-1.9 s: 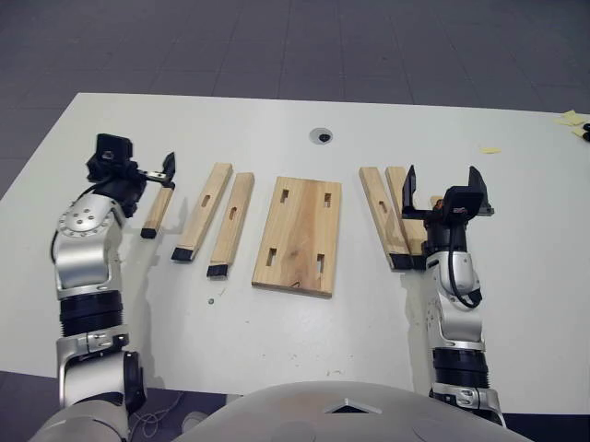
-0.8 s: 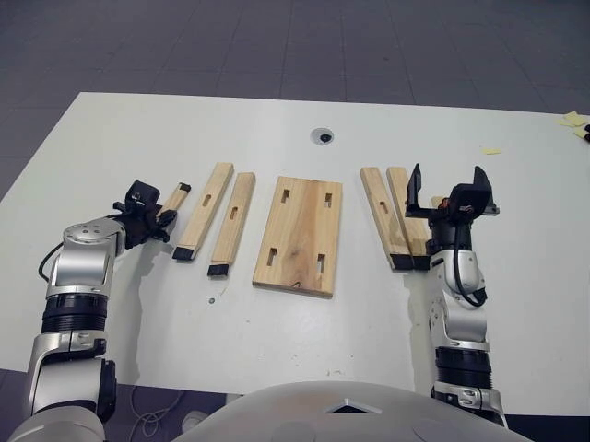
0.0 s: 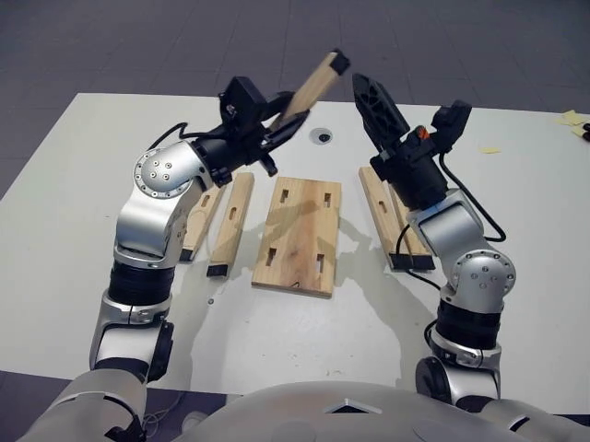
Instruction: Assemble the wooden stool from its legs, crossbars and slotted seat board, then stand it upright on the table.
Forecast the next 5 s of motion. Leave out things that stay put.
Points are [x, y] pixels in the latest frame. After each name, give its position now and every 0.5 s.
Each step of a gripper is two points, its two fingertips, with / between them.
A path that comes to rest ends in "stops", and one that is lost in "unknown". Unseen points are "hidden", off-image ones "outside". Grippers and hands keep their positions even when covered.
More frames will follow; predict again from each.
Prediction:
short wooden crossbar: [306, 96] [322, 124] [331, 134] [385, 127] [421, 159] [422, 184] [398, 185] stops
left gripper: [293, 93]/[310, 110] [315, 118]/[329, 136] [326, 126]/[339, 144] [310, 108]/[330, 131] [239, 94]/[278, 105] [195, 94]/[245, 95] [205, 106]/[254, 109] [208, 112]/[256, 116] [211, 114]/[259, 119] stops
right gripper: [356, 75]/[369, 91] [346, 75]/[365, 103] [351, 87]/[372, 95] [416, 87]/[436, 91] [447, 124]/[466, 125] [440, 151]/[457, 150] [411, 151]/[428, 149] [413, 154]/[429, 152] [406, 157]/[420, 153] [408, 167]/[424, 165] [407, 160]/[422, 157]

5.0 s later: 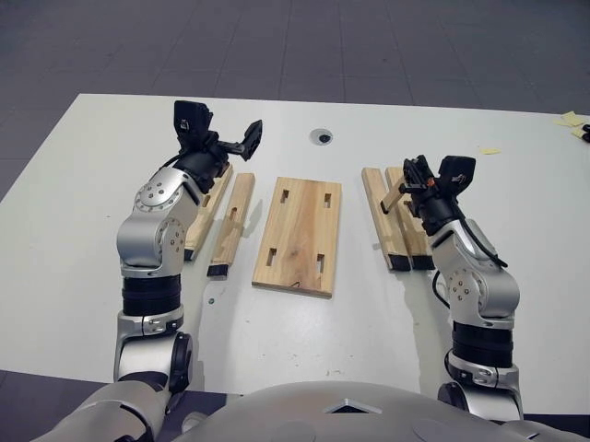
short wooden crossbar: [399, 190] [399, 188] [399, 186] [398, 184] [400, 184] [401, 183] [390, 185] [389, 186] [390, 185] [383, 189] [354, 208]
left gripper: [212, 113]/[261, 121] [214, 117]/[262, 124] [216, 120]/[264, 127] [218, 123]/[265, 131] [220, 128]/[267, 135] [221, 132]/[268, 139] [221, 134]/[268, 141] [221, 134]/[268, 141] [221, 134]/[268, 141] [223, 136]/[270, 142] [229, 142]/[274, 147]
right gripper: [407, 160]/[422, 157] [398, 141]/[426, 138] [390, 122]/[429, 119] [382, 103]/[432, 100] [396, 95]/[437, 103] [410, 87]/[442, 105] [440, 28]/[466, 57] [397, 77]/[435, 89] [375, 87]/[422, 89] [379, 48]/[430, 52] [361, 153]/[395, 155]

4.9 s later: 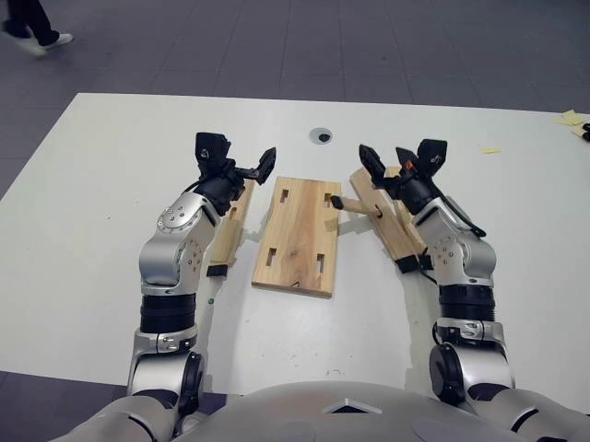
short wooden crossbar: [356, 206] [347, 213] [337, 220] [337, 219] [357, 92] [310, 122] [303, 128] [307, 127] [298, 114] [268, 104] [270, 138]
slotted wooden stool leg: [383, 220] [378, 221] [373, 222] [372, 215] [372, 115] [325, 135] [308, 137] [299, 135] [271, 118] [221, 89] [225, 113]
left gripper: [230, 142]/[275, 147] [226, 141]/[271, 147] [222, 140]/[268, 146] [214, 133]/[262, 139] [241, 70]/[255, 54] [276, 88]/[286, 51] [280, 90]/[289, 59] [275, 89]/[286, 70] [252, 75]/[262, 65] [205, 52]/[218, 45] [210, 76]/[228, 76]
right gripper: [360, 145]/[396, 147] [361, 186]/[391, 183] [361, 228]/[385, 219] [372, 217]/[386, 212] [382, 128]/[389, 138] [338, 152]/[349, 163] [330, 158]/[341, 171] [331, 159]/[340, 174] [336, 180]/[348, 187] [325, 252]/[348, 223] [303, 248]/[331, 213]

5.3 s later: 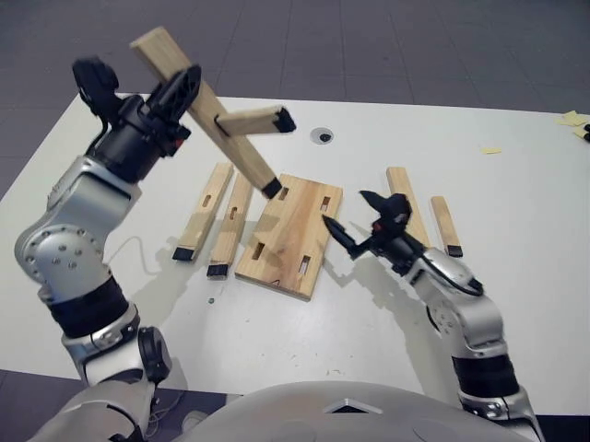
short wooden crossbar: [256, 122] [247, 186] [253, 178] [259, 170] [265, 162] [253, 174] [247, 187] [274, 193] [292, 199] stops
slotted wooden stool leg: [208, 111] [206, 190] [211, 176] [217, 162] [223, 148] [204, 162] [197, 175] [229, 173] [252, 172] stops
slotted wooden seat board: [291, 236] [291, 236] [285, 224] [279, 212] [273, 200] [261, 205] [258, 215] [283, 223] [299, 231] stops
slotted wooden stool leg: [203, 212] [203, 212] [202, 211] [200, 211] [199, 211] [194, 211] [188, 211] hidden [186, 210] stops
slotted wooden stool leg: [231, 225] [231, 225] [226, 222] [222, 219] [217, 216] [210, 218] [203, 218] stops
left gripper: [185, 75]/[199, 66] [184, 157]/[197, 150] [192, 141]/[208, 136] [200, 125]/[218, 122] [208, 110]/[229, 109] [184, 127]/[205, 124] [175, 141]/[197, 137] [214, 133]/[236, 134] [241, 126]/[264, 131] [235, 104]/[278, 119] [241, 95]/[284, 121]
right gripper: [323, 215]/[360, 192] [360, 233]/[401, 216] [357, 224]/[399, 206] [354, 216]/[396, 196] [351, 207]/[394, 185] [348, 207]/[390, 183] stops

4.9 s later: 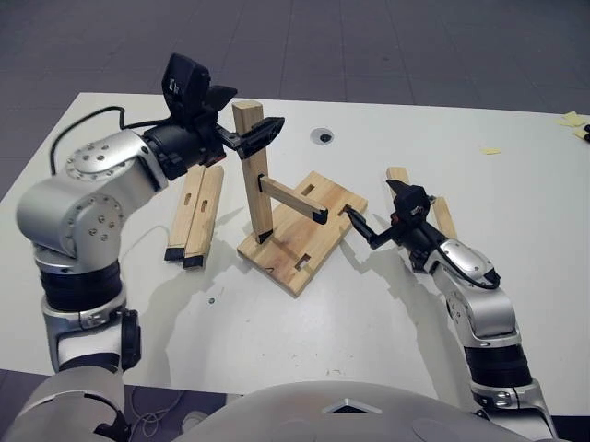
short wooden crossbar: [294, 200] [294, 200] [291, 208] [288, 216] [286, 225] [290, 227] [304, 219] [302, 183] [303, 173] stops
slotted wooden stool leg: [254, 172] [254, 172] [249, 178] [244, 184] [239, 192] [243, 193] [262, 182] [266, 149] [268, 143] stops
slotted wooden seat board: [302, 232] [302, 232] [302, 233] [302, 234] [303, 235] [308, 232] [320, 224] [322, 198] [324, 193] stops
left gripper: [236, 90]/[284, 119] [261, 114]/[283, 129] [247, 118]/[267, 130] [233, 122]/[250, 131] [219, 133]/[236, 140] [223, 139]/[240, 147] [248, 128]/[264, 138] [253, 91]/[267, 102] [253, 87]/[266, 94] [251, 101]/[277, 107] [247, 0]/[297, 0]
right gripper: [345, 205]/[386, 180] [344, 210]/[385, 186] [347, 208]/[389, 184] [350, 206]/[392, 181] [351, 204]/[394, 179] [351, 201]/[394, 175] [350, 192]/[394, 166] [348, 186]/[391, 159] [345, 184]/[387, 158] stops

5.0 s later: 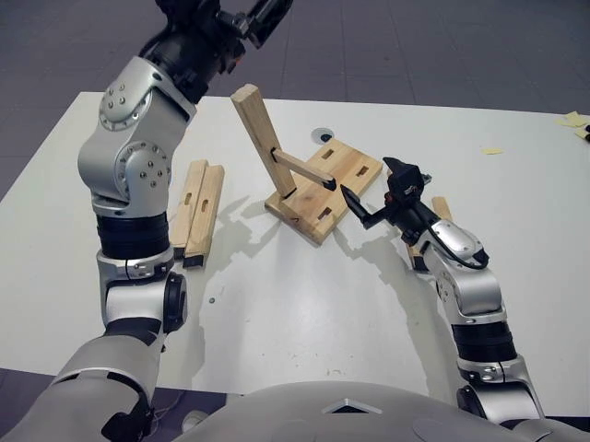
short wooden crossbar: [305, 169] [306, 170] [306, 171] [307, 172] [316, 174] stops
left gripper: [247, 0]/[297, 0] [252, 15]/[304, 28] [253, 4]/[304, 8] [260, 22]/[313, 38] [269, 24]/[324, 38] outside [143, 211]/[192, 217] [158, 184]/[201, 189] [192, 107]/[227, 110] [227, 31]/[253, 32] [298, 0]/[317, 0]
right gripper: [340, 185]/[383, 158] [336, 186]/[378, 158] [335, 186]/[378, 159] [335, 188]/[378, 163] [337, 194]/[379, 168] [342, 203]/[384, 179] [347, 204]/[388, 180] [345, 204]/[386, 180] outside outside outside

